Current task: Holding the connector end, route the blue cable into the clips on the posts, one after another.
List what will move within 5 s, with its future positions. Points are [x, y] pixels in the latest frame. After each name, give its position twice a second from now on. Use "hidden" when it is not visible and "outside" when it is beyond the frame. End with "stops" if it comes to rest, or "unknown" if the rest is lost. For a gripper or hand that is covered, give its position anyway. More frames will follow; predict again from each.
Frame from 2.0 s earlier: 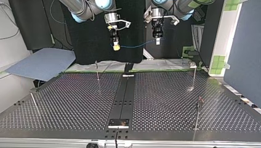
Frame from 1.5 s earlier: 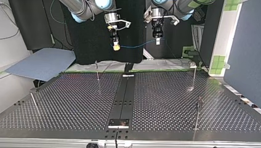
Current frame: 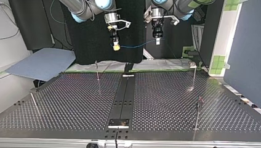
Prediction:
blue cable: [152, 41] [152, 41] [152, 41] [152, 41] [153, 39] [153, 38] [153, 36] [154, 38] [155, 39] [157, 42] [159, 50]
robot's left gripper: [157, 43] [157, 43] [157, 43] [157, 43] [158, 41] [157, 39] [157, 37] [156, 38] [159, 40] [163, 42] [165, 53]
robot's right gripper: [117, 47] [117, 47] [117, 47] [117, 47] [119, 42] [119, 41] [119, 41] [115, 46] [116, 52] [117, 60] [119, 62]

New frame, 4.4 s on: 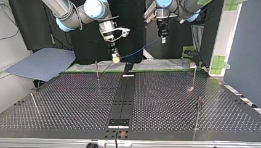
blue cable: [157, 40] [158, 48] [162, 58] [169, 62] [176, 68] [180, 76] [182, 81] [184, 84] [185, 86] [187, 87] [189, 89]
robot's left gripper: [163, 41] [164, 50] [171, 60] [182, 65] [195, 70] [198, 81] [206, 86] [206, 90] [209, 92] [213, 95] [219, 98]
robot's right gripper: [117, 59] [119, 62] [120, 64] [128, 68] [136, 72] [139, 77] [139, 82] [138, 85] [139, 85] [140, 87] [140, 87]

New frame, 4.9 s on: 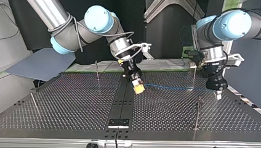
blue cable: [188, 89] [189, 92] [188, 94] [188, 94] [187, 97] [187, 100] [187, 102] [187, 102] [187, 102] stops
robot's left gripper: [218, 97] [220, 101] [217, 103] [217, 107] [216, 113] [218, 114] [218, 118] [220, 117] [223, 118] [220, 113] [216, 103]
robot's right gripper: [140, 87] [140, 88] [138, 90] [138, 91] [136, 93] [132, 97] [123, 103] [122, 103] [123, 102] stops

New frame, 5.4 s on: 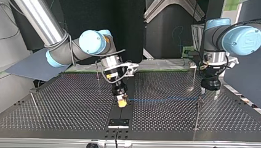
robot's left gripper: [208, 94] [204, 86] [202, 81] [200, 83] [203, 85] [204, 87] [203, 87] [204, 87] [203, 88] [194, 90] [180, 95]

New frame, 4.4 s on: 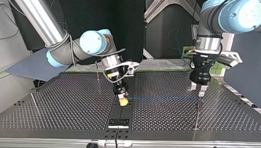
robot's left gripper: [196, 90] [183, 95] [172, 93] [176, 94] [178, 93] [177, 95] [179, 100] [177, 103] [179, 103] stops
robot's right gripper: [125, 99] [124, 100] [124, 100] [121, 101] [120, 101] [121, 101] [121, 101] [122, 100] [123, 99] stops

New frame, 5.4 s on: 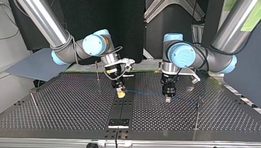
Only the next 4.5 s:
blue cable: [186, 100] [185, 100] [184, 101] [182, 98] [181, 96] [178, 93] [175, 89] [172, 86] [169, 84] [166, 80]
robot's left gripper: [167, 100] [157, 92] [151, 88] [144, 80] [143, 75] [138, 70] [135, 64] [132, 59] [129, 54] [129, 49]
robot's right gripper: [122, 92] [124, 85] [123, 79] [121, 73] [119, 68] [114, 65] [113, 60] [110, 55] [106, 55] [103, 53]

